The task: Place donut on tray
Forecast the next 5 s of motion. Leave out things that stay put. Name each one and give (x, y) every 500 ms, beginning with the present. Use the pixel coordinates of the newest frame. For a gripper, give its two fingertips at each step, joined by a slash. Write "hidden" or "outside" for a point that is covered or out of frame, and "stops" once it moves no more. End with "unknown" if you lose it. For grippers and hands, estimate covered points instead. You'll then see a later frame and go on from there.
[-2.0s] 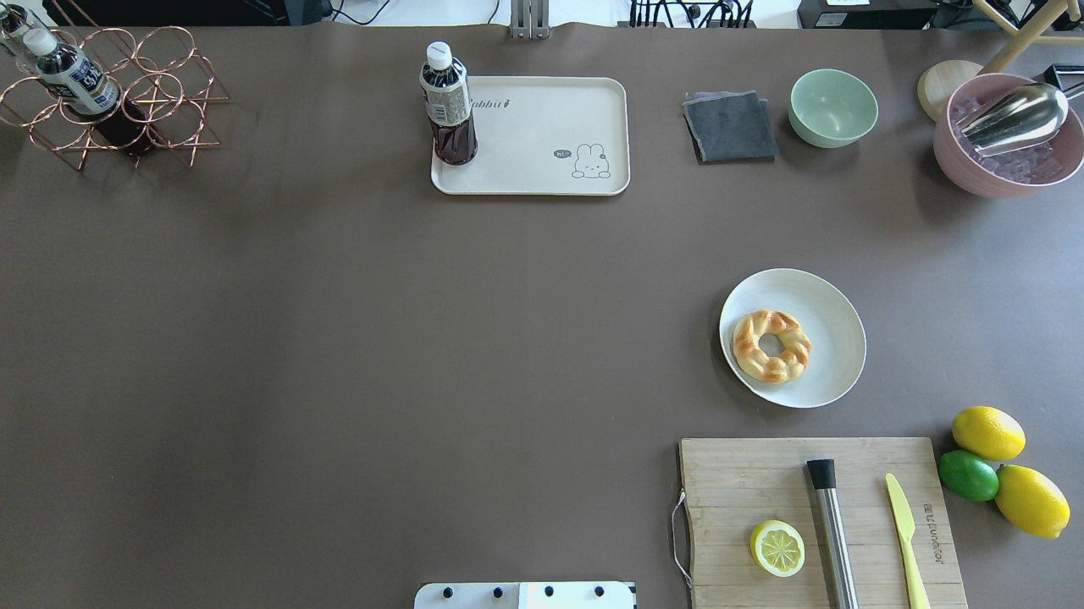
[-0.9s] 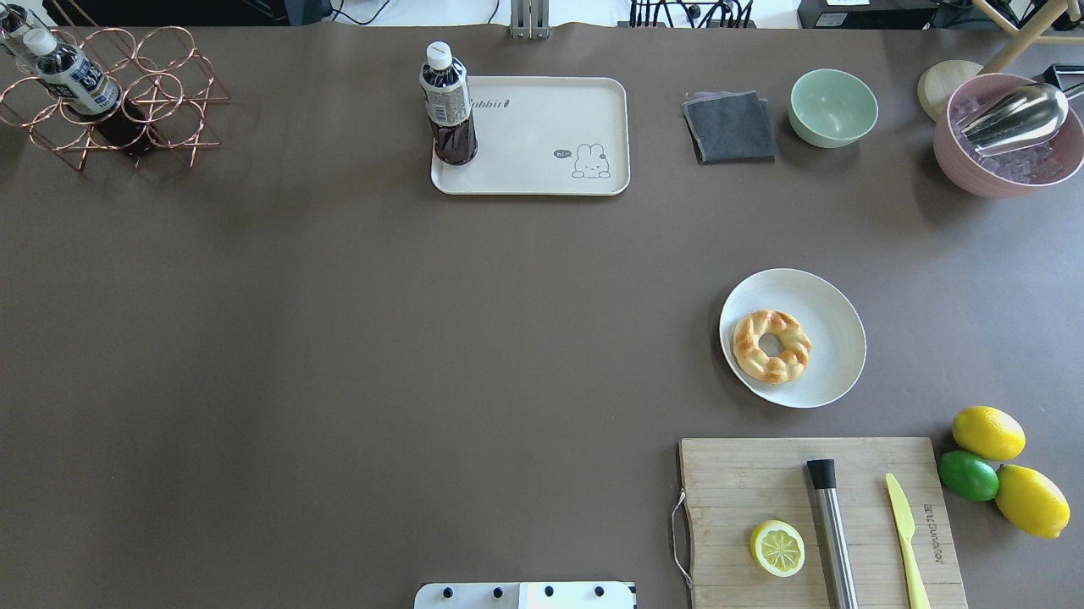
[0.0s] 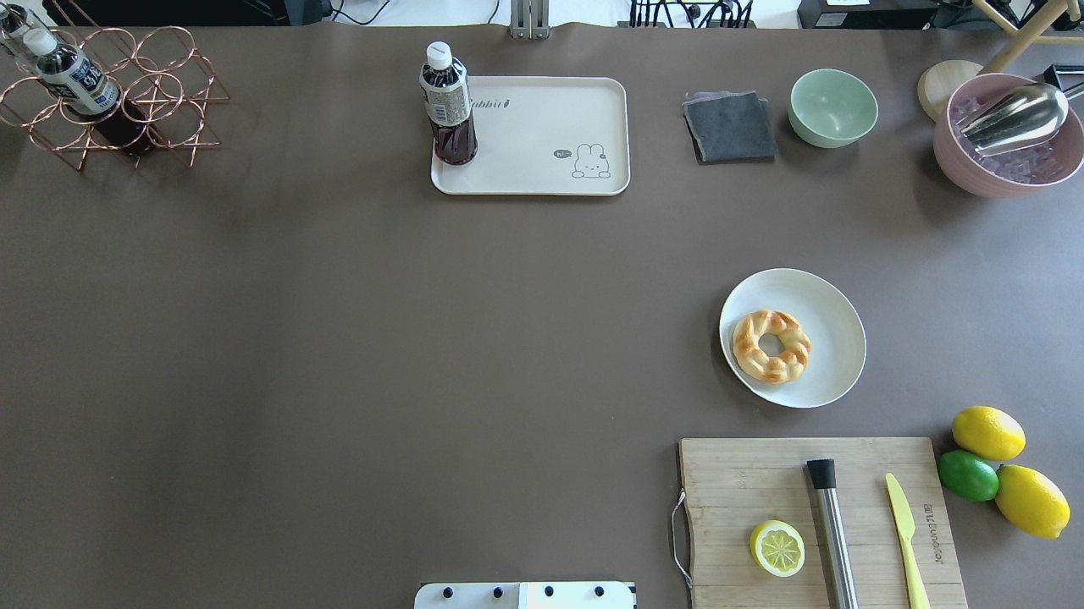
black robot gripper: outside outside outside outside outside outside outside outside (966, 191)/(1033, 205) (852, 241)/(911, 257) (842, 289)/(902, 302)

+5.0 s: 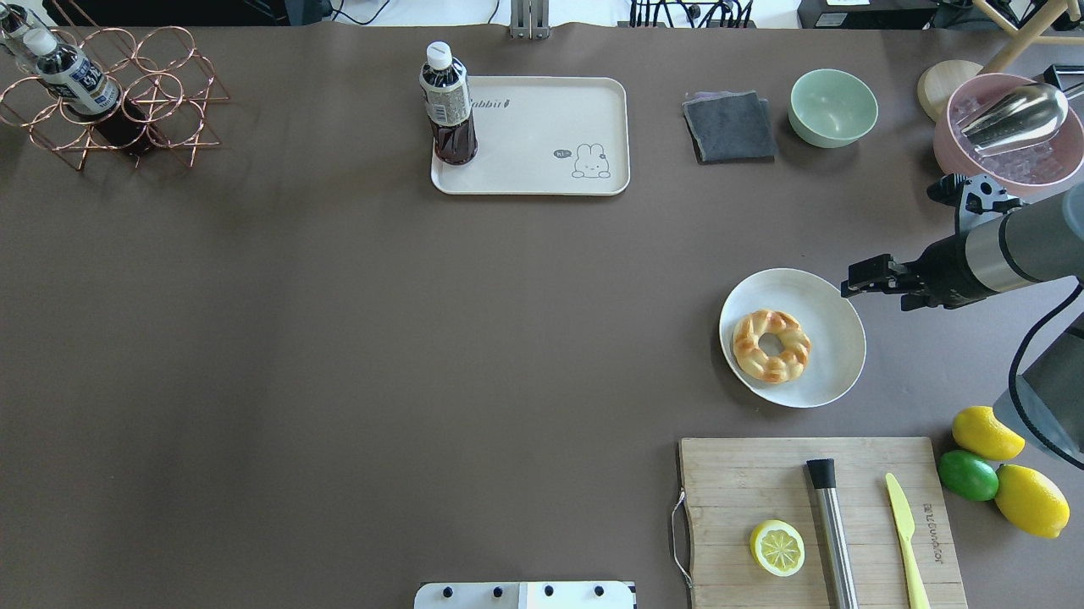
white round plate: (793, 338) (793, 338) (793, 338) (793, 338) (793, 334) (805, 308) (826, 247) (751, 149) (637, 98) (589, 108) (557, 132)
golden twisted donut: (772, 347) (772, 347) (772, 347) (772, 347) (771, 343) (780, 318) (800, 254) (725, 154) (615, 100) (569, 109) (538, 134)
black robot gripper: (842, 291)/(901, 304) (837, 321)/(895, 333) (822, 338)/(879, 349) (832, 344)/(867, 350) (848, 338)/(856, 342) (867, 312)/(874, 315) (889, 258)/(896, 262) (810, 167)/(817, 171) (691, 122)/(696, 127) (639, 134)/(644, 139) (603, 159)/(608, 164)

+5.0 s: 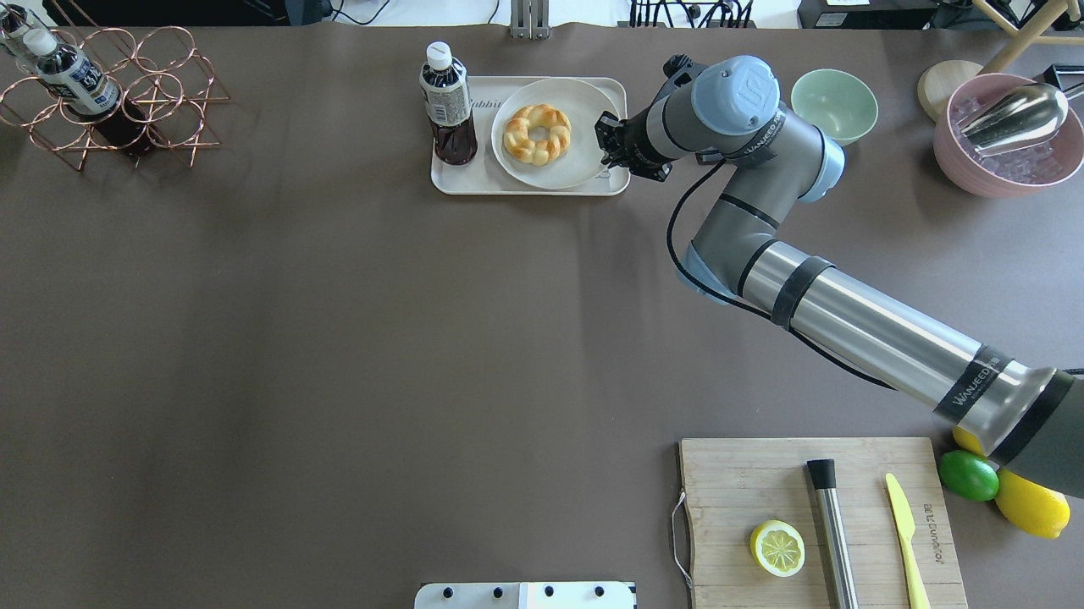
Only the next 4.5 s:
black robot gripper: (601, 161)/(606, 166) (606, 146)/(611, 151) (596, 130)/(628, 161) (613, 96)/(662, 134) (700, 98)/(764, 127) (859, 151)/(930, 161) (957, 191)/(1028, 191) outside outside outside

